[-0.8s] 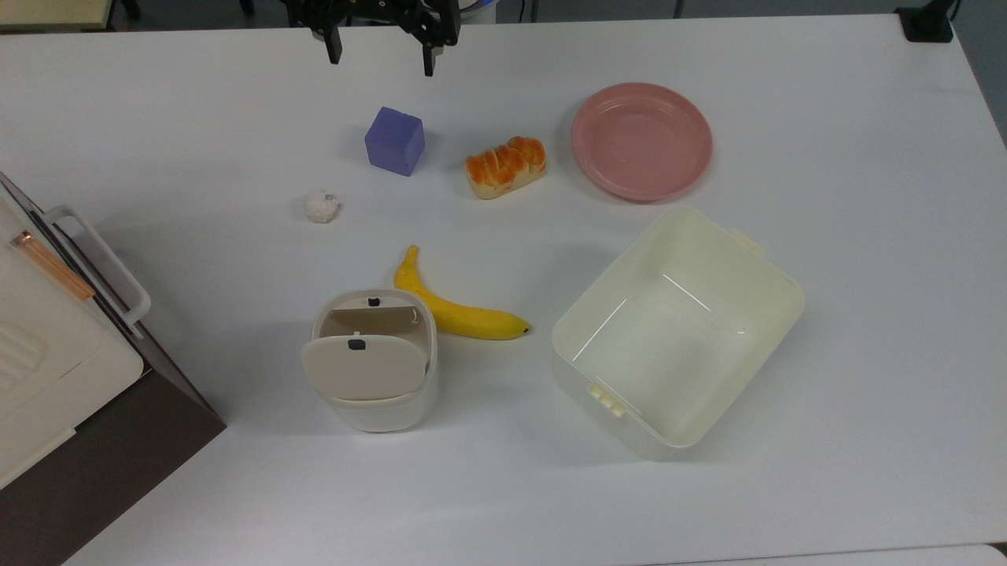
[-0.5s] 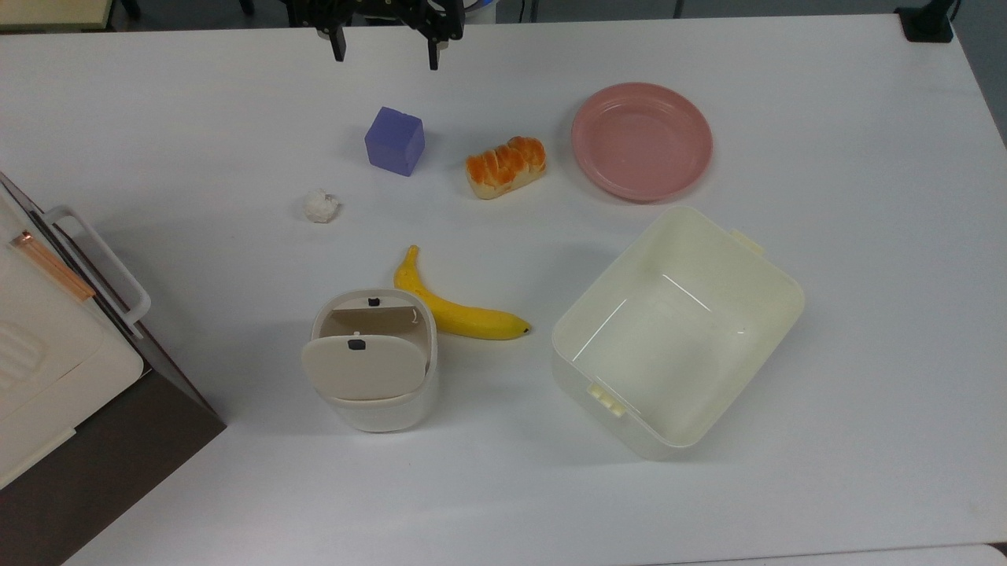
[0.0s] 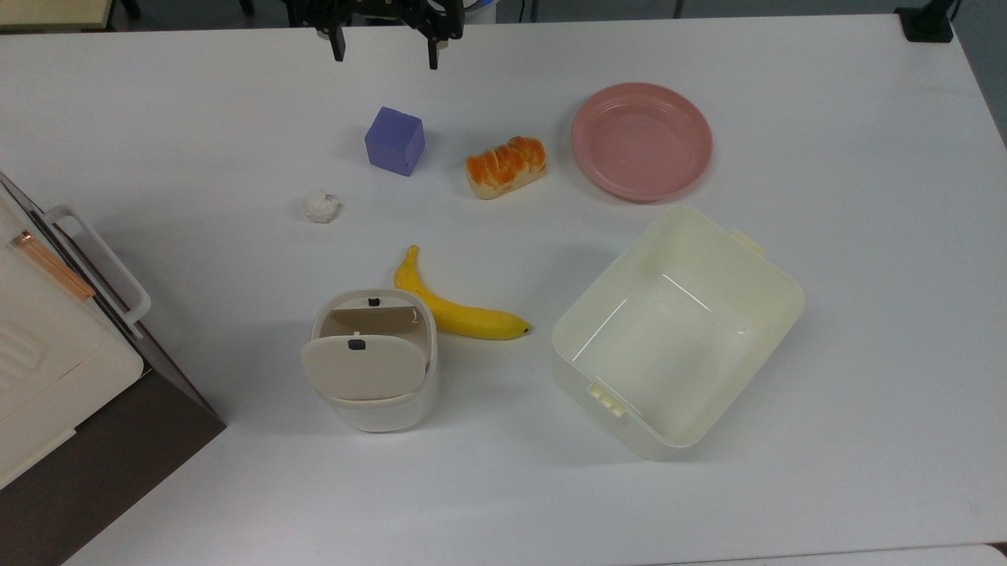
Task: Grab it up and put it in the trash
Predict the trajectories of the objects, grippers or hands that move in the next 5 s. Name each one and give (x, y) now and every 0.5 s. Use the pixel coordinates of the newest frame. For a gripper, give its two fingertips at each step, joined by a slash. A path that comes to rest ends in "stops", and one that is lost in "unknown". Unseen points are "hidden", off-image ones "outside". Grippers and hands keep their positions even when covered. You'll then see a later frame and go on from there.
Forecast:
crumpled white paper ball: (323, 206) (323, 206) (323, 206) (323, 206) (323, 206) (323, 206) (322, 206) (317, 210) (309, 225) (300, 246) (332, 285)
gripper: (344, 55)/(430, 63) (340, 57)/(426, 65) (328, 63)/(410, 74) (289, 81)/(363, 99) (283, 136)/(351, 158) (272, 170)/(337, 194) (285, 189)/(347, 211) (306, 204)/(327, 211) (302, 219)/(315, 222) (297, 234)/(310, 238) (331, 278)/(343, 284)

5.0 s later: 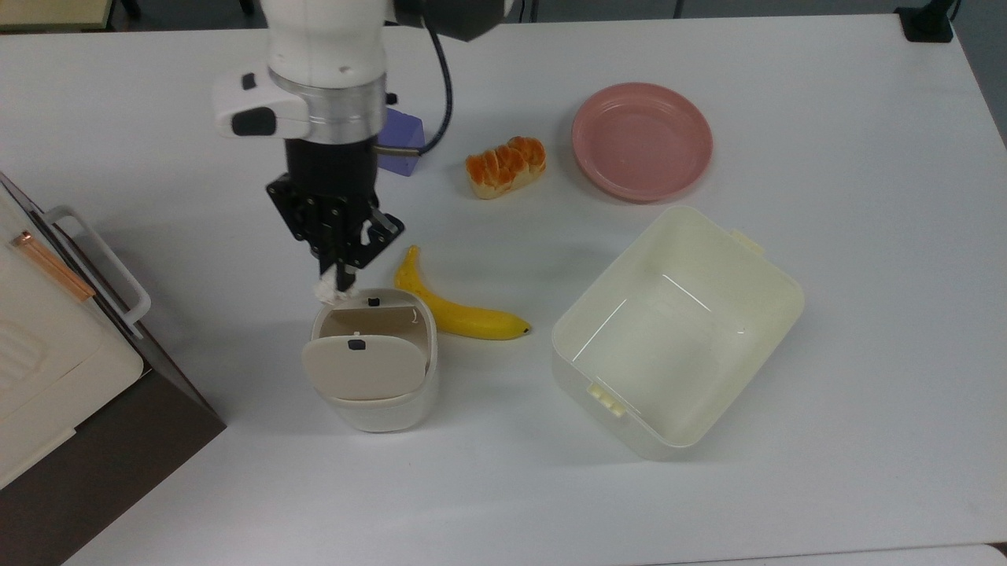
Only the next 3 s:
gripper: (332, 279)/(345, 285) (348, 284)/(392, 306) (333, 247)/(406, 280) (317, 151)/(400, 171) (305, 74)/(392, 88) (323, 67)/(408, 78) (322, 63)/(408, 74)

